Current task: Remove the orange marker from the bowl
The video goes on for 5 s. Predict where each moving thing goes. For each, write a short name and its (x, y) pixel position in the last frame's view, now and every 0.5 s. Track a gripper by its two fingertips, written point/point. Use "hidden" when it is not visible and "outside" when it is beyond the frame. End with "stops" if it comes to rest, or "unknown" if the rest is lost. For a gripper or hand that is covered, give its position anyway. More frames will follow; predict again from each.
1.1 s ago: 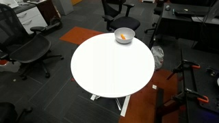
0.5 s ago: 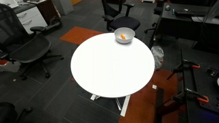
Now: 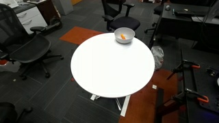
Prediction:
orange marker: (123, 37) (123, 37) (123, 37) (123, 37) (123, 37) (123, 37) (123, 37) (123, 37) (123, 37) (123, 34) (122, 30)
gripper: outside/(145, 2) (142, 7)/(131, 9) (135, 16)/(124, 18) (132, 22)/(121, 24) (130, 26)/(120, 28) (129, 30)/(119, 32) (129, 32)/(119, 34) (129, 33)/(120, 36) (129, 35)/(121, 37) (127, 37)/(124, 37) (125, 33)/(123, 33)

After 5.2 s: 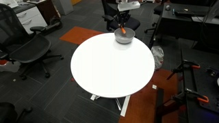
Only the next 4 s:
orange marker: (122, 29) (118, 25) (116, 38) (114, 49) (112, 55) (109, 58) (106, 58) (106, 61) (106, 61)
gripper: (123, 27)/(121, 27) (119, 21)/(117, 22) (115, 37)/(114, 38) (113, 48)/(112, 49) (112, 54)/(111, 56) (107, 54)/(105, 55) (106, 50)/(103, 52) (109, 47)/(101, 53) (110, 47)/(102, 54)

